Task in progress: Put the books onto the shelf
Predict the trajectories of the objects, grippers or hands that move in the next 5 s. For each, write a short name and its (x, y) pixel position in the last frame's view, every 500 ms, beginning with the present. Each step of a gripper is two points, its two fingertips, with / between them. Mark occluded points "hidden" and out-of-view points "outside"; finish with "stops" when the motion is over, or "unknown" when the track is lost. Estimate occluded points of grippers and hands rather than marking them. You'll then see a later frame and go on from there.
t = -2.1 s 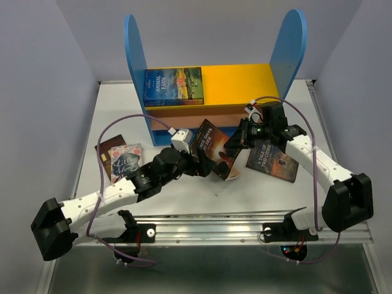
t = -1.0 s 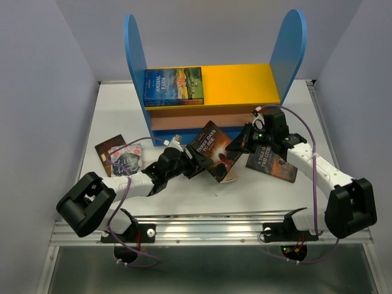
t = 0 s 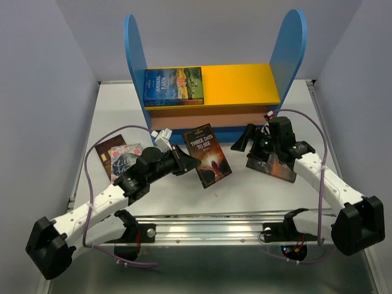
Three Days to See book: (207, 156) (214, 139) (213, 83) (184, 68) (180, 75) (177, 82) (177, 84) stops
robot's left gripper: (199, 161)/(200, 161) (205, 154)/(205, 155) (207, 87)/(208, 87) (185, 78)/(185, 77) (179, 86)/(180, 85) (179, 96)/(181, 76) (182, 103)/(187, 83) (172, 106)/(179, 87) (170, 103)/(179, 85) (169, 102)/(178, 84) (168, 100)/(177, 83)
robot's right gripper: (231, 148)/(246, 155) (247, 137)/(265, 143) (248, 136)/(267, 141) (249, 136)/(268, 141) (248, 136)/(268, 141) (243, 135)/(262, 139) (223, 131)/(240, 127) (220, 99)/(228, 96) (214, 86)/(221, 83) (207, 90)/(213, 87) (203, 92)/(208, 89)

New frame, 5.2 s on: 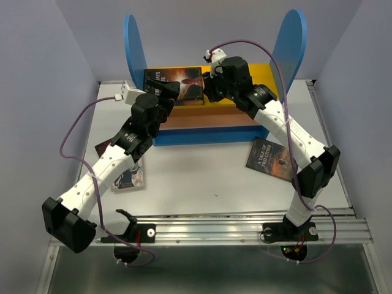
robot's left gripper: (168, 100)/(177, 83) (172, 101)/(181, 85) (173, 104)/(184, 89) (178, 103)/(190, 89) (196, 107)/(212, 111) (200, 107)/(213, 120) (198, 102)/(210, 116) (192, 100)/(204, 114) (189, 100)/(200, 114) (184, 103)/(196, 117) (165, 101)/(183, 104)
robot's right gripper: (203, 91)/(208, 88) (203, 91)/(209, 88) (209, 88)/(217, 85) (219, 84)/(228, 82) (228, 87)/(237, 85) (233, 87)/(243, 84) (234, 87)/(243, 84) (234, 87)/(244, 84) (235, 87)/(245, 84) (228, 88)/(238, 85) (207, 92)/(215, 88)

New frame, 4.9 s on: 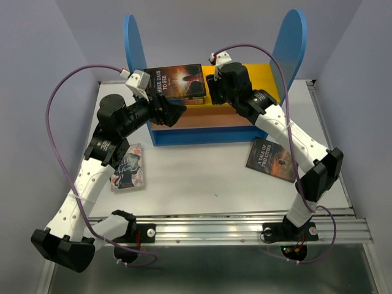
A Tale of Two Cities book: (273, 160) (273, 160) (273, 160) (273, 160) (273, 160) (273, 160) (271, 161) (264, 161) (250, 162) stops
robot's left gripper: (168, 100)/(185, 106) (163, 102)/(181, 104) (165, 103)/(182, 105) (197, 139)/(211, 145) (219, 171)/(231, 175) (227, 176)/(239, 181) (228, 177)/(240, 182) (230, 177)/(243, 181) (231, 175)/(244, 179) (223, 174)/(238, 173) (223, 168)/(237, 164)
robot's right gripper: (211, 92)/(219, 88) (203, 93)/(210, 89) (207, 90)/(215, 87) (249, 130)/(273, 133) (277, 156)/(296, 168) (297, 142)/(311, 158) (287, 147)/(300, 161) (279, 154)/(291, 167) (260, 165)/(274, 176) (260, 154)/(276, 164) (253, 156)/(267, 162)

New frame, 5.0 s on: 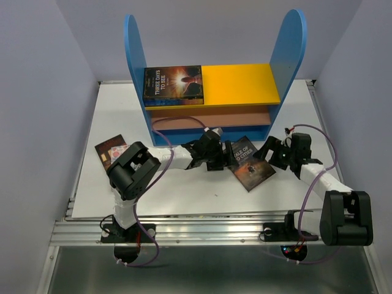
A Tale of Two Cities book: (247, 164) (242, 164) (236, 165) (236, 162) (239, 158) (239, 148) (237, 137) (234, 133) (229, 132) (225, 113) (206, 71)
robot's left gripper: (223, 168)/(238, 164) (218, 167)/(231, 162) (217, 166)/(225, 164) (217, 167)/(224, 165) (213, 170)/(225, 165) (222, 165)/(230, 164) (222, 160)/(228, 160) (225, 157)/(226, 157) (225, 158)/(226, 157) (217, 150)/(219, 151) (218, 89)/(221, 88)
robot's right gripper: (253, 155)/(267, 161) (244, 165)/(255, 169) (240, 163)/(246, 166) (244, 169)/(245, 169) (244, 159)/(245, 159) (244, 150)/(245, 150) (243, 141)/(244, 141) (242, 139)/(242, 139) (245, 132)/(254, 134) (262, 126)/(280, 130) (263, 127)/(281, 131)

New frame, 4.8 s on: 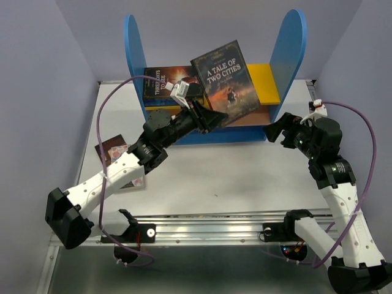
A Tale of Two Cities book: (225, 83) (184, 62) (172, 73) (173, 81) stops
robot's left gripper: (224, 112)/(226, 113) (196, 81)/(199, 77) (194, 85)/(195, 80) (193, 92)/(196, 77) (196, 96)/(200, 76) (201, 101)/(212, 85) (199, 121)/(216, 112) (172, 121)/(176, 119) (161, 113)/(161, 113) (153, 101)/(153, 101) (154, 99)/(154, 99)
robot's right gripper: (263, 127)/(281, 131) (263, 127)/(281, 131) (261, 128)/(279, 132) (260, 129)/(277, 132) (254, 131)/(270, 133) (248, 131)/(263, 132) (235, 128)/(250, 123) (222, 115)/(239, 107) (209, 109)/(225, 97) (205, 102)/(215, 94) (201, 101)/(210, 93)

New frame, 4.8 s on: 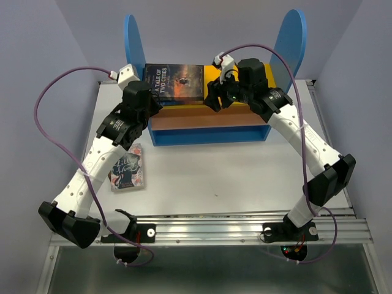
robot's left gripper: (154, 100)/(154, 100) (154, 98)/(154, 98) (153, 97)/(153, 97) (153, 96)/(153, 96) (133, 118)/(149, 109) (125, 157)/(141, 141) (102, 163)/(112, 144) (99, 169)/(107, 150) (102, 171)/(110, 153) (106, 169)/(115, 151) (108, 165)/(117, 148)
robot's right gripper: (203, 102)/(212, 94) (199, 100)/(208, 92) (199, 97)/(206, 91) (198, 96)/(205, 91) (209, 107)/(227, 96) (194, 156)/(209, 146) (165, 175)/(180, 170) (138, 170)/(152, 166) (132, 170)/(145, 165) (131, 172)/(138, 170) (131, 173)/(138, 170)

